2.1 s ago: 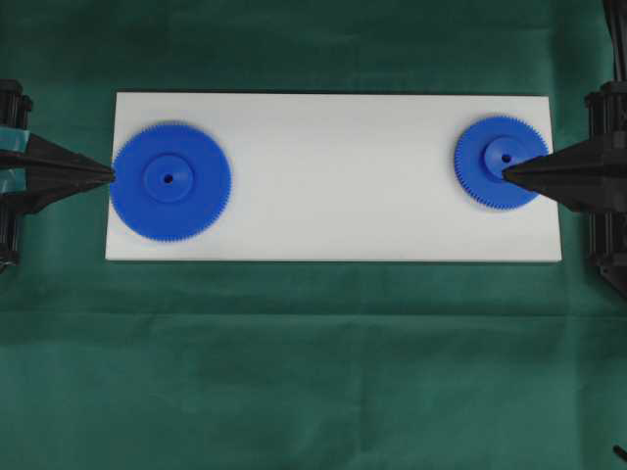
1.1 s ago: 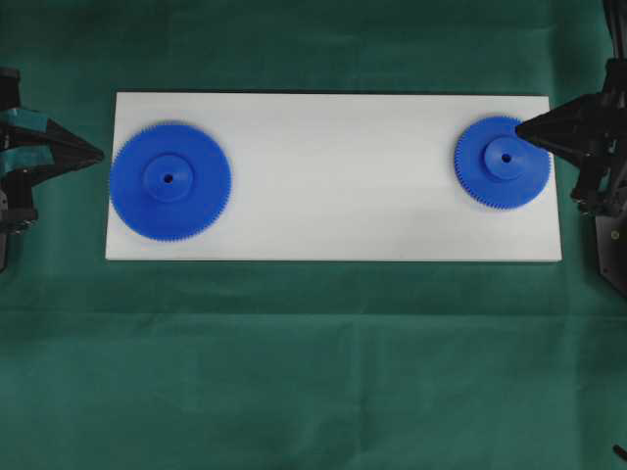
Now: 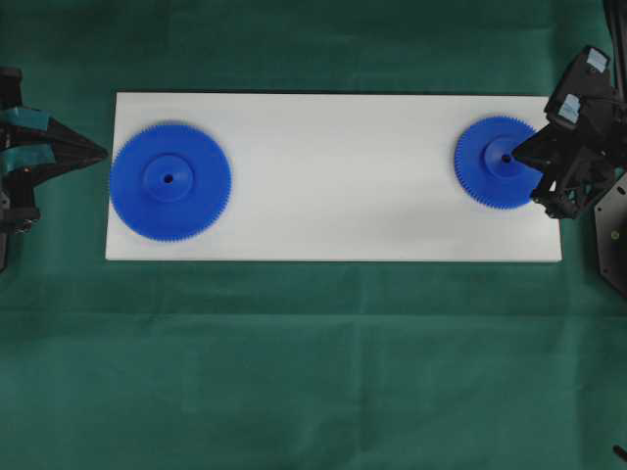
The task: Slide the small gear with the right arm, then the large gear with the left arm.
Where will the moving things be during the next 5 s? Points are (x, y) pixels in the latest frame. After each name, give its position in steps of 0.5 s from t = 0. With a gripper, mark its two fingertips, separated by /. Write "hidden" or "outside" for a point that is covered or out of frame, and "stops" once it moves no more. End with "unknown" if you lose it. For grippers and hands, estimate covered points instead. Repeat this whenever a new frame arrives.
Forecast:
small blue gear: (502, 163) (502, 163) (501, 162) (497, 160) (478, 156) (402, 145) (325, 141) (263, 148) (255, 154) (281, 155) (353, 159)
large blue gear: (170, 181) (170, 181) (170, 181) (170, 181) (170, 181) (170, 181) (169, 181) (163, 184) (153, 187) stops
robot's left gripper: (117, 153)/(117, 153) (117, 153)/(117, 153) (117, 153)/(117, 153) (117, 153)/(117, 153) (117, 155)/(117, 155) (117, 155)/(117, 155) (116, 163)/(116, 163) stops
robot's right gripper: (516, 171)/(532, 149) (509, 173)/(526, 151) (506, 174)/(523, 153) (505, 176)/(521, 155) (499, 175)/(516, 154) (441, 166)/(457, 144) (325, 158)/(338, 133) (268, 173)/(279, 146) (265, 177)/(275, 150) (266, 176)/(277, 149) (339, 164)/(352, 139)

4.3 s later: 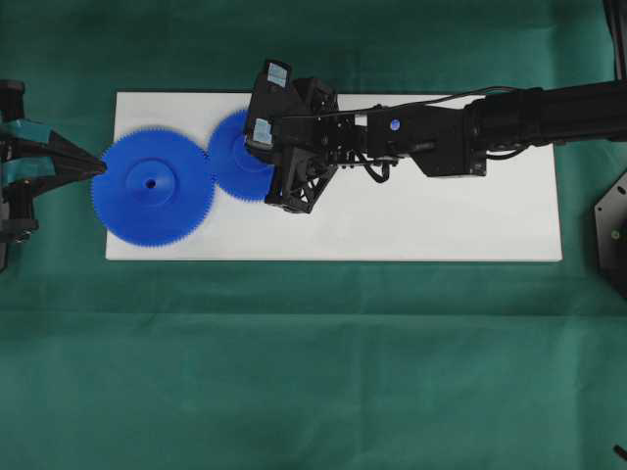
small blue gear: (255, 154) (327, 158) (399, 162) (472, 166) (484, 169) (495, 170) (507, 169) stops
robot's left gripper: (115, 167)/(115, 167) (115, 167)/(115, 167) (118, 164)/(118, 164) (119, 165)/(119, 165) (119, 165)/(119, 165) (119, 165)/(119, 165) (119, 164)/(119, 164) (119, 164)/(119, 164) (129, 169)/(129, 169) (153, 179)/(153, 179) (167, 179)/(167, 179)
robot's right gripper: (264, 177)/(275, 150) (302, 168)/(314, 142) (408, 166)/(424, 144) (485, 184)/(503, 165) (503, 187)/(522, 170) (507, 186)/(526, 168) (502, 173)/(520, 151) (499, 151)/(513, 125) (498, 156)/(510, 128) stops

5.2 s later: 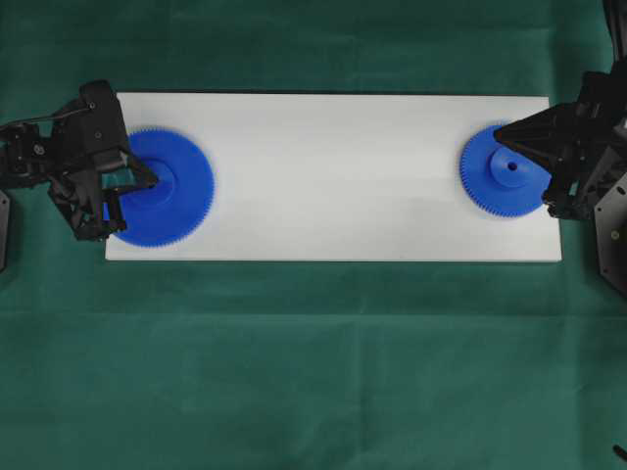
small blue gear: (507, 169) (507, 169) (507, 169) (507, 169) (507, 169) (507, 169) (510, 170) (522, 175) stops
large blue gear: (153, 187) (153, 187) (151, 187) (150, 187) (194, 169) (305, 131) (390, 128) (422, 143) (426, 147) (366, 141) (294, 134)
robot's left gripper: (170, 176)/(170, 176) (166, 176)/(166, 176) (152, 183)/(152, 183) (147, 185)/(147, 185) (183, 166)/(183, 166) (313, 125)/(313, 125) (403, 130)/(403, 130) (430, 146)/(430, 146) (430, 146)/(430, 146) (396, 145)/(396, 145) (292, 136)/(292, 136)
robot's right gripper: (498, 157)/(511, 130) (498, 157)/(511, 130) (498, 157)/(511, 130) (498, 157)/(511, 130) (498, 157)/(511, 130) (495, 166)/(506, 138) (497, 173)/(507, 145) (499, 175)/(510, 147) stops

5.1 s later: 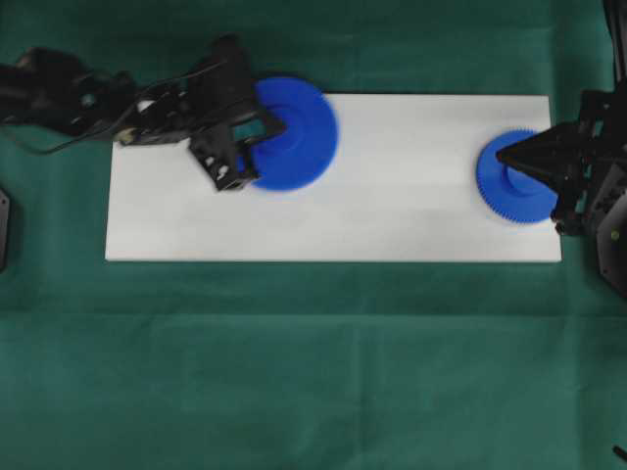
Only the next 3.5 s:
large blue gear: (280, 133) (207, 155) (166, 170) (161, 171) (158, 174) stops
robot's left gripper: (274, 140)/(274, 140) (196, 160)/(196, 160) (161, 173)/(161, 173) (165, 170)/(165, 170) (172, 151)/(172, 151) (163, 148)/(163, 148) (166, 170)/(166, 170) (149, 192)/(149, 192)
robot's right gripper: (503, 177)/(513, 150) (502, 177)/(512, 151) (497, 178)/(507, 151) (496, 178)/(506, 151) (496, 178)/(506, 151) (496, 178)/(506, 151) (490, 206)/(494, 175) (492, 230)/(492, 197)

